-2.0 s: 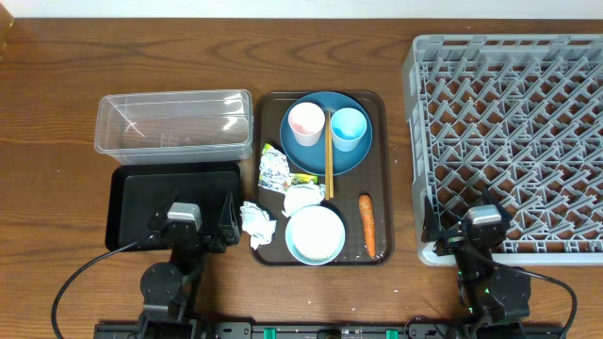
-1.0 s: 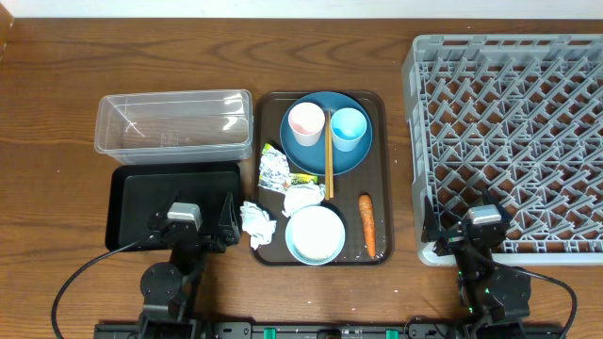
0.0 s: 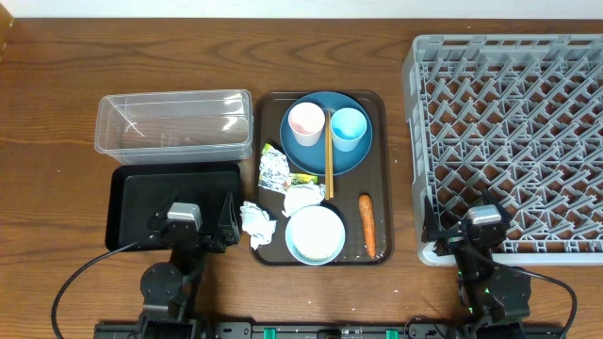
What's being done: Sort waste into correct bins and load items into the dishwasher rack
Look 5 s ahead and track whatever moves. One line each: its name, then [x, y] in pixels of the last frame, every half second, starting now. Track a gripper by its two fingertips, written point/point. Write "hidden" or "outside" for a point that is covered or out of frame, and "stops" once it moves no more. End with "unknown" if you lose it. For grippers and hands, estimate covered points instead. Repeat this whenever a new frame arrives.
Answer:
robot's left gripper: [182, 190]/[231, 195] [182, 190]/[231, 195] [182, 190]/[231, 195] [182, 190]/[231, 195] [182, 190]/[231, 195] [182, 190]/[231, 195] [182, 190]/[231, 195] [182, 190]/[231, 195] [188, 189]/[237, 197] [199, 213]/[247, 226] [217, 200]/[262, 209]

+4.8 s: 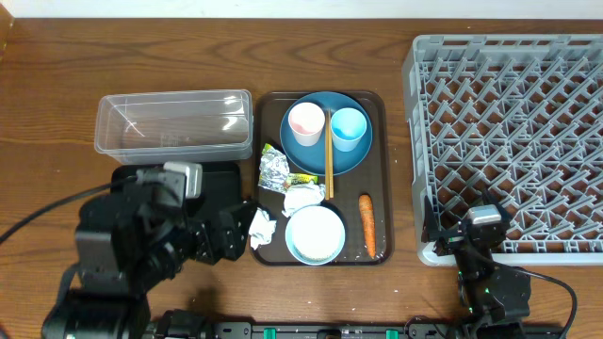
small crumpled white napkin: [257, 224] [257, 224] [257, 224] [257, 224] hidden hidden [258, 225] hidden hidden hidden [194, 131]
robot's left gripper: [209, 192]/[256, 204] [219, 230]/[262, 228] [205, 244]/[250, 233] [215, 251]/[257, 236] [248, 226]/[292, 220] [253, 217]/[283, 212] [267, 221]/[269, 221] [274, 188]/[275, 188] [199, 126]/[200, 125] [170, 130]/[204, 116] [241, 191]/[279, 191]

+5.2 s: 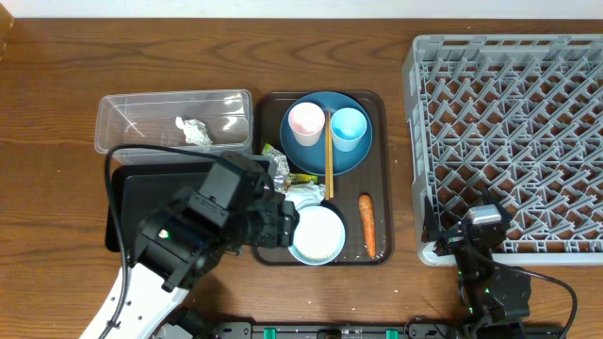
large crumpled white napkin: [303, 198] [303, 198] [303, 198] [303, 198] [303, 198] [300, 197] [284, 178] [256, 146] [229, 133] hidden [229, 133]
robot's left gripper: [260, 214]/[299, 219] [279, 229]/[319, 235] [294, 206]/[333, 210] [252, 185]/[287, 183] [271, 188]/[296, 189] [289, 194]/[296, 195] [292, 177]/[293, 177] [214, 124]/[215, 124] [192, 124]/[226, 112] [217, 172]/[259, 160] [263, 176]/[281, 174]

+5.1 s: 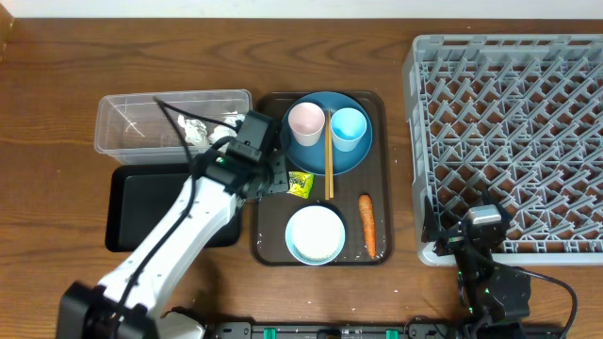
silver and yellow wrapper: [281, 173] [282, 175] [284, 178] [285, 182] [285, 185] [284, 185] [284, 185] [281, 181] [248, 158] [184, 126] [158, 143]
robot's left gripper: [264, 177]/[282, 175] [267, 184]/[287, 182] [277, 188]/[280, 187] [270, 180]/[271, 180] [256, 172]/[275, 170] [265, 187]/[282, 185] [266, 191]/[283, 190] [272, 194]/[273, 194] [246, 156]/[247, 156] [161, 136]/[164, 134] [143, 137]/[170, 114]

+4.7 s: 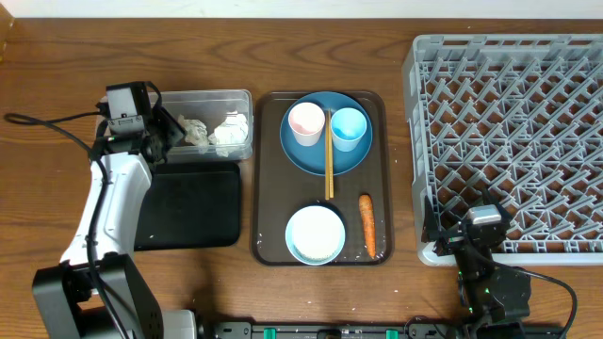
robot's left gripper: [146, 144]/[171, 123] [172, 144]/[194, 127] [285, 221]/[312, 222] [322, 238]/[350, 245] [331, 232]/[359, 238] [338, 235]/[367, 242] [362, 238]/[389, 244] [365, 224]/[392, 229] [361, 217]/[387, 221] [360, 215]/[376, 217] [379, 200]/[389, 201]

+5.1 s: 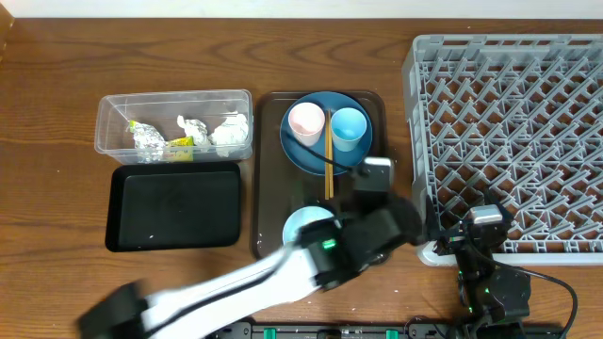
orange carrot: hidden hidden hidden [184, 172] [170, 195] [174, 218] [182, 228] [182, 228] hidden [182, 228] [182, 228]
robot's left gripper: [384, 190]/[394, 191] [245, 170]/[256, 169] [175, 172]/[185, 167] [177, 149]/[185, 143] [162, 198]/[168, 190] [162, 222]/[173, 203] [149, 208]/[173, 177] [176, 225]/[208, 203] [216, 228]/[253, 222] [252, 231]/[289, 233] [289, 243]/[326, 247]

